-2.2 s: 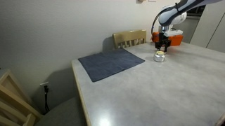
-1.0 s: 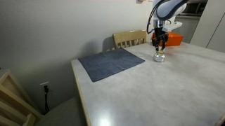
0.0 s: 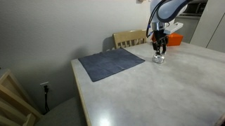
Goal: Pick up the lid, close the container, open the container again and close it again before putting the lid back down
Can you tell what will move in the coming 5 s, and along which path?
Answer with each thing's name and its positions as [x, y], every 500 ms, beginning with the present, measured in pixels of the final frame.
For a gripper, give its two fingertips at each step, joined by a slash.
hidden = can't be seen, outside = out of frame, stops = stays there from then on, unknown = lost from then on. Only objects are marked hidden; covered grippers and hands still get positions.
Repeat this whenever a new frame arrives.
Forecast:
gripper: [164, 51]/[159, 54] [162, 51]/[157, 54] [161, 50]/[156, 54] [160, 51]/[156, 55] [161, 51]/[157, 55] [162, 52]/[158, 55] [163, 51]/[158, 54] [163, 49]/[157, 53] [163, 45]/[156, 49] [165, 44]/[157, 48] [166, 50]/[158, 53]

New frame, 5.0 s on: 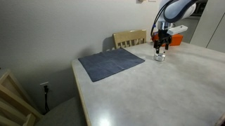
round silver lid: [160, 54] [160, 54] [161, 54] [160, 53] [159, 52] [161, 48] [167, 43] [173, 55] [175, 56] stops
gripper: [166, 50]/[158, 53] [164, 52]/[157, 56] [163, 52]/[156, 55] [162, 52]/[156, 54] [161, 50]/[155, 53] [160, 46]/[155, 48] [169, 43]/[163, 43] [175, 47]/[168, 48] [170, 51]/[163, 52] [167, 47]/[161, 49] [171, 43]/[163, 46]

